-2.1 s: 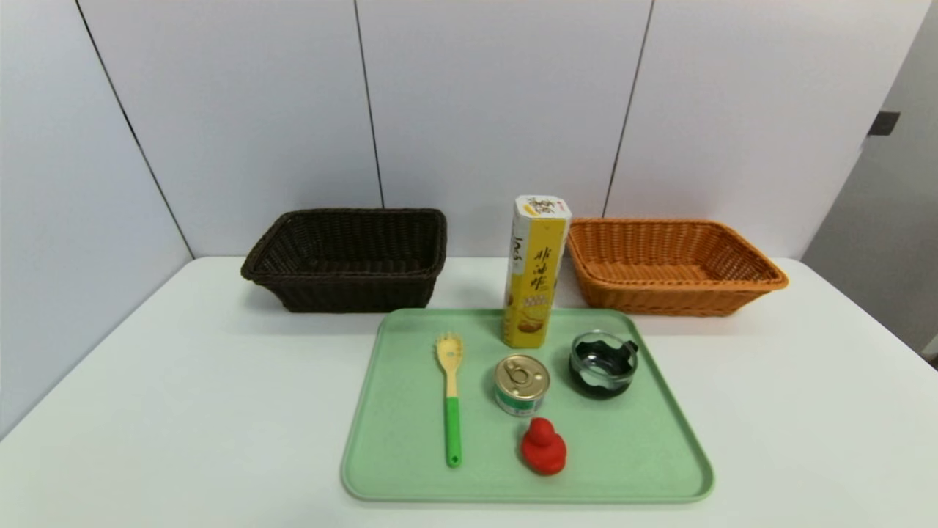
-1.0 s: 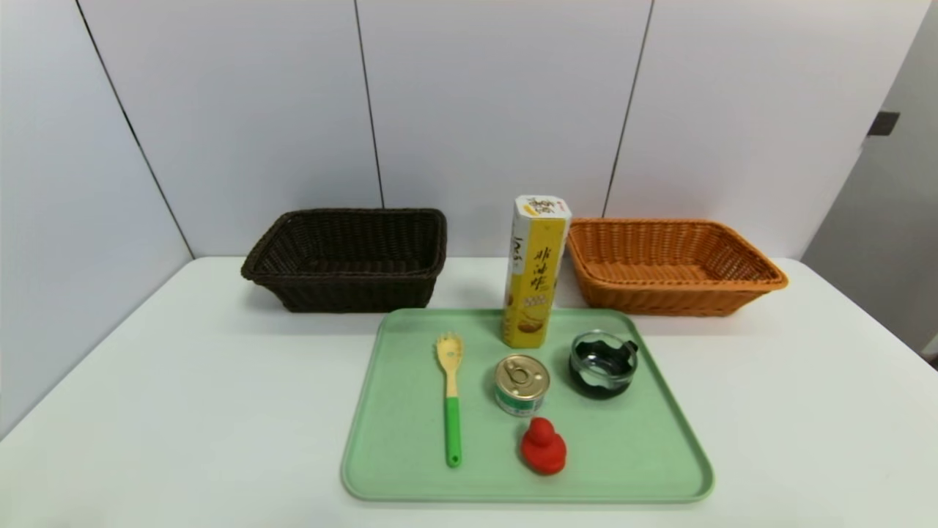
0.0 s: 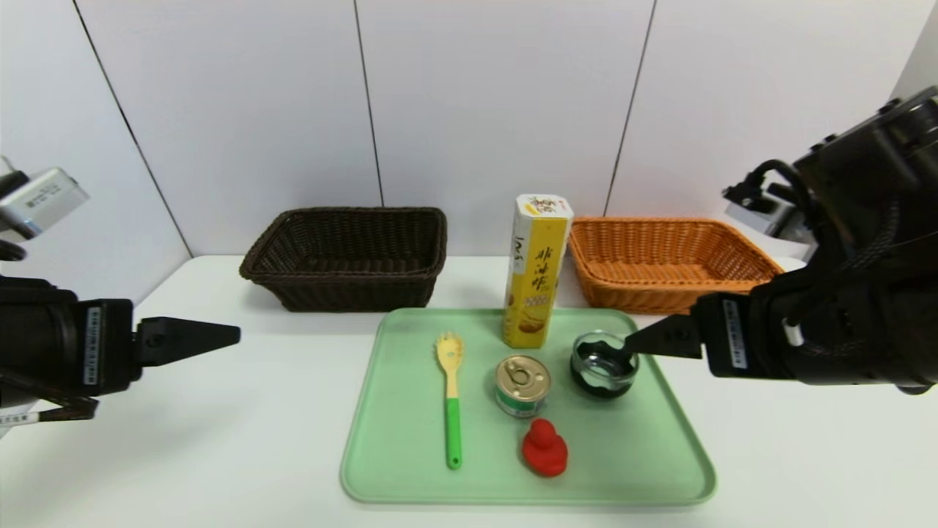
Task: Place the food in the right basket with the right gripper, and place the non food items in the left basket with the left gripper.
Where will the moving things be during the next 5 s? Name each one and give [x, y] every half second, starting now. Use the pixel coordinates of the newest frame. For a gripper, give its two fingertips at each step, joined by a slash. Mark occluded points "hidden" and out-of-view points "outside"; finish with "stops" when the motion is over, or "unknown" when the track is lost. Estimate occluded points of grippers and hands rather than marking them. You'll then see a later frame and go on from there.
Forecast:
red rubber duck: [544, 447] [544, 447] [544, 447] [544, 447] [544, 447] [545, 448] [546, 449] [566, 460] hidden hidden [387, 233]
robot's left gripper: [151, 346]/[243, 337] [236, 359]/[327, 356] [241, 365]/[332, 362] [241, 366]/[332, 363] [241, 369]/[331, 366] [239, 372]/[329, 369] [237, 372]/[328, 370] [231, 380]/[323, 378] [226, 388]/[318, 386] [220, 397]/[313, 396] [216, 392]/[308, 390]
robot's right gripper: [629, 354]/[722, 357] [565, 428]/[661, 414] [526, 447]/[618, 431] [512, 456]/[600, 439] [506, 459]/[592, 445] [505, 463]/[592, 450] [529, 461]/[568, 455] [550, 471]/[585, 466] [552, 427]/[587, 426] [452, 316]/[484, 312] [357, 210]/[391, 213]

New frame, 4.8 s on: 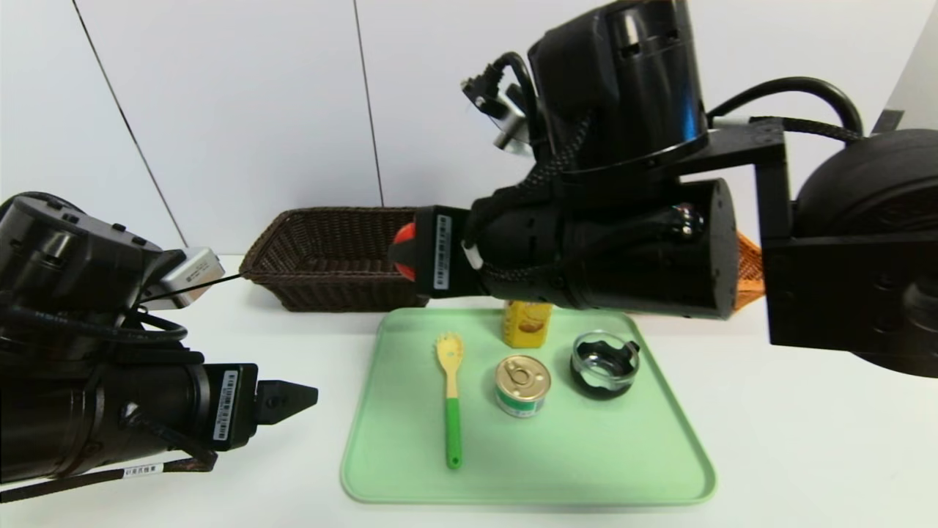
red rubber duck: [410, 252] [351, 204] [337, 211] [370, 218] hidden hidden hidden [378, 265] stops
robot's left gripper: [216, 395]/[309, 394] [210, 395]/[304, 394] [200, 404]/[295, 404] [197, 406]/[292, 406] [193, 409]/[288, 410] [192, 412]/[287, 413] [193, 397]/[288, 396] [190, 393]/[285, 392] [194, 382]/[287, 380] [193, 388]/[287, 388] [187, 396]/[280, 396]
robot's right gripper: [389, 249]/[423, 248] [327, 205]/[358, 207] [327, 209]/[353, 207] [364, 217]/[387, 216] [374, 223]/[395, 222] [360, 226]/[407, 222] [314, 170]/[388, 170] outside outside [575, 214]/[661, 201] [562, 302]/[639, 283]

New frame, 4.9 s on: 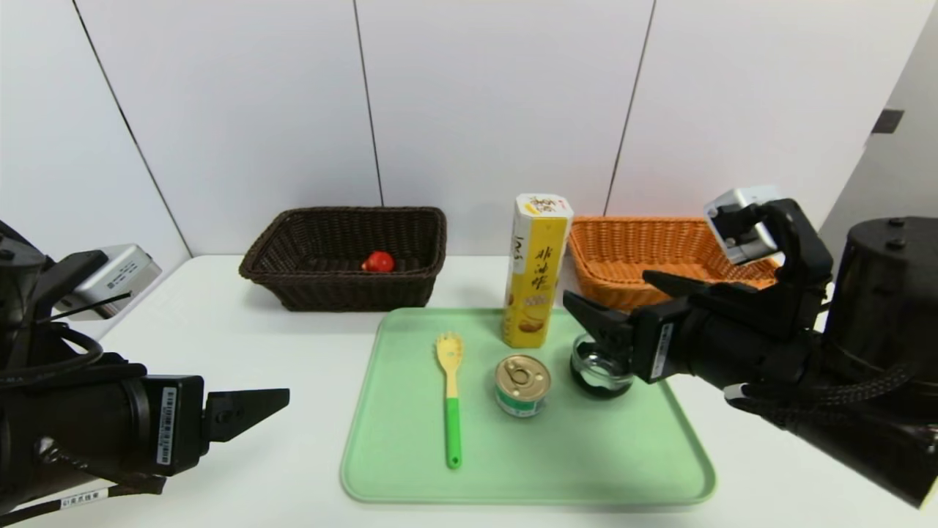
robot's left gripper: [187, 395]/[281, 395] [188, 400]/[282, 401] [193, 401]/[286, 402] [197, 404]/[290, 405] [205, 404]/[297, 406] [207, 402]/[299, 406] [207, 400]/[299, 404] [209, 402]/[301, 406] [209, 405]/[302, 409] stops
robot's right gripper: [571, 300]/[649, 280] [544, 312]/[620, 293] [509, 309]/[584, 290] [500, 307]/[574, 289] [502, 300]/[574, 284] [504, 286]/[574, 273] [499, 276]/[567, 266] [498, 269]/[565, 260] [495, 267]/[561, 259] [493, 267]/[559, 259] [510, 262]/[543, 259]

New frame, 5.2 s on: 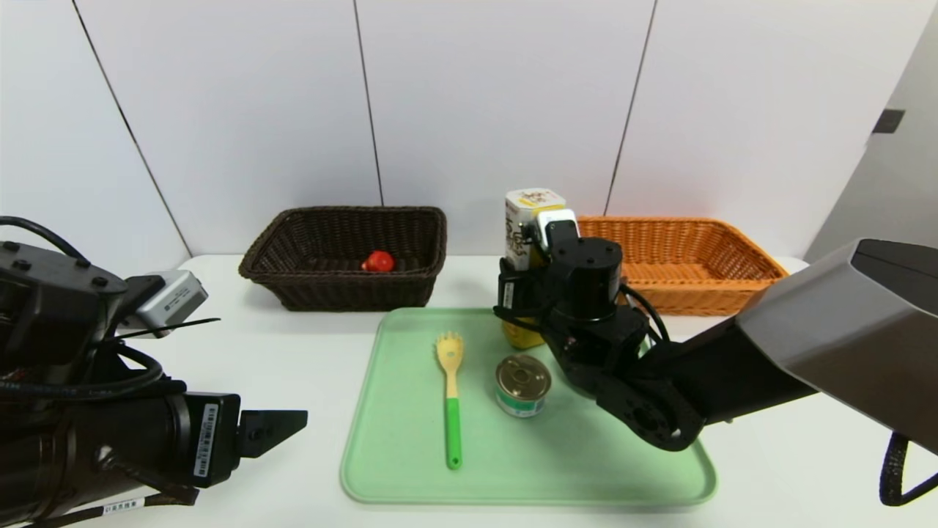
tall yellow chips box: [531, 267] [551, 217] [657, 150] [726, 141] [709, 166] [688, 190] [674, 210] [672, 217] stops
robot's left gripper: [207, 413]/[299, 417] [206, 414]/[299, 418] [206, 414]/[299, 417] [212, 410]/[303, 414] [219, 406]/[309, 409] [219, 408]/[309, 412] [221, 411]/[310, 415] [226, 406]/[315, 410] [238, 387]/[326, 391] [319, 325]/[407, 332] [373, 337]/[463, 348]
robot's right gripper: [509, 262]/[542, 258] [521, 216]/[557, 214] [626, 143]/[662, 142] [695, 140]/[730, 141] [683, 165]/[715, 165] [663, 188]/[693, 188] [655, 205]/[685, 205] [648, 198]/[695, 199] [693, 128]/[760, 129] [752, 162]/[834, 176] [773, 249]/[862, 270]

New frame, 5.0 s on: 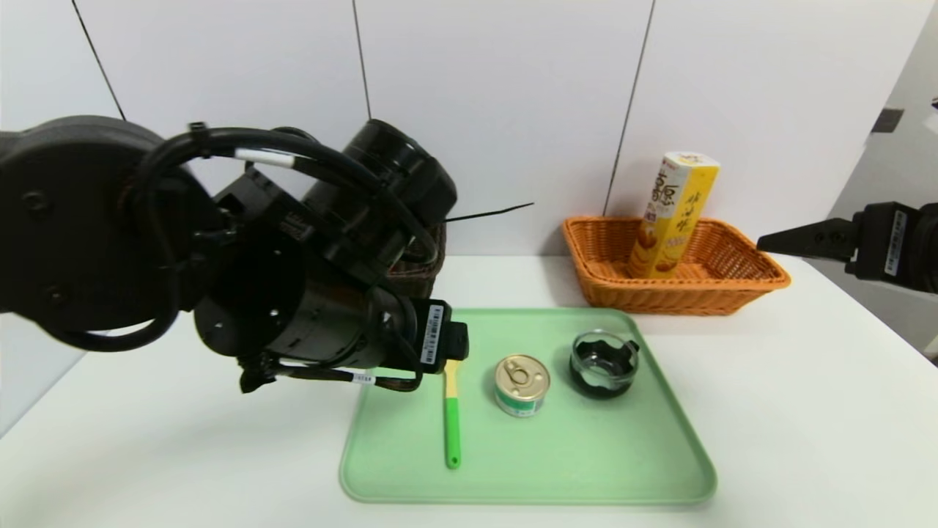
wooden fork with green handle: [451, 397] [451, 397] [451, 397] [451, 397] [451, 397] [451, 397] [450, 396] [449, 395] [447, 393] [472, 310] [385, 167]
robot's left gripper: [373, 337]/[463, 348] [377, 367]/[466, 379] [393, 398]/[478, 405] [401, 404]/[483, 408] [401, 398]/[481, 400] [406, 398]/[483, 400] [423, 402]/[467, 402] [444, 408]/[449, 408] [448, 396]/[452, 397] [481, 314]/[486, 313] [377, 174]/[382, 172]
robot's right gripper: [773, 249]/[862, 270] [793, 283]/[887, 303] [798, 316]/[893, 332] [799, 318]/[894, 335] [801, 330]/[896, 345] [806, 335]/[901, 351] [807, 339]/[902, 354] [812, 339]/[908, 351] [822, 348]/[916, 357] [830, 352]/[925, 360] [833, 357]/[927, 360]

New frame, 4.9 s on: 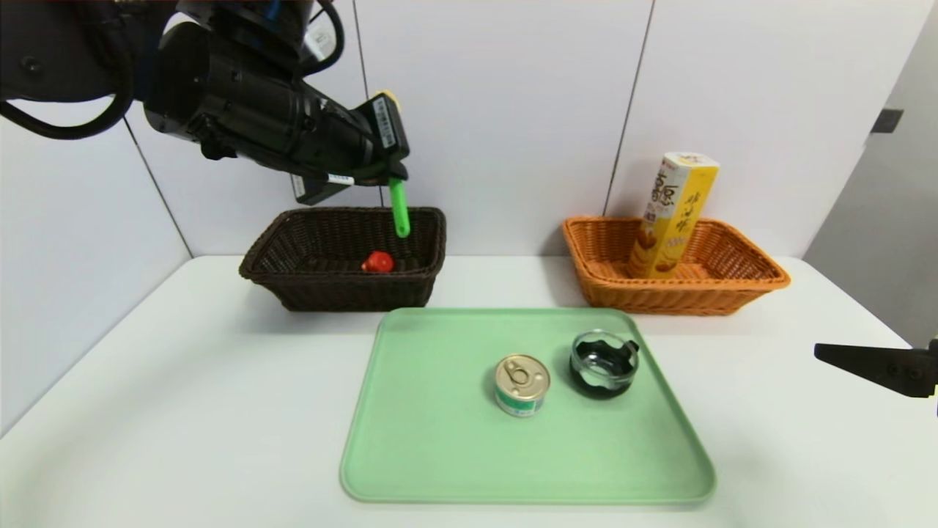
wooden fork with green handle: [393, 163] [334, 196] [333, 227] [337, 258] [339, 274] [339, 274] [339, 274] [339, 274] hidden hidden hidden
robot's left gripper: [393, 176]/[397, 174] [335, 209]/[338, 207] [329, 243]/[332, 241] [327, 253]/[333, 250] [308, 245]/[343, 224] [332, 225]/[389, 195] [434, 234]/[516, 212] [498, 276]/[577, 295] [540, 302]/[618, 332] [546, 320]/[618, 355] [550, 323]/[619, 357]
robot's right gripper: [833, 357]/[927, 360] [824, 339]/[916, 343] [810, 341]/[902, 343] [813, 341]/[905, 343] [815, 334]/[907, 337] [780, 329]/[875, 328] [777, 363]/[879, 362] [782, 364]/[884, 363] [788, 389]/[888, 386] [805, 431]/[904, 423] [819, 455]/[914, 443]

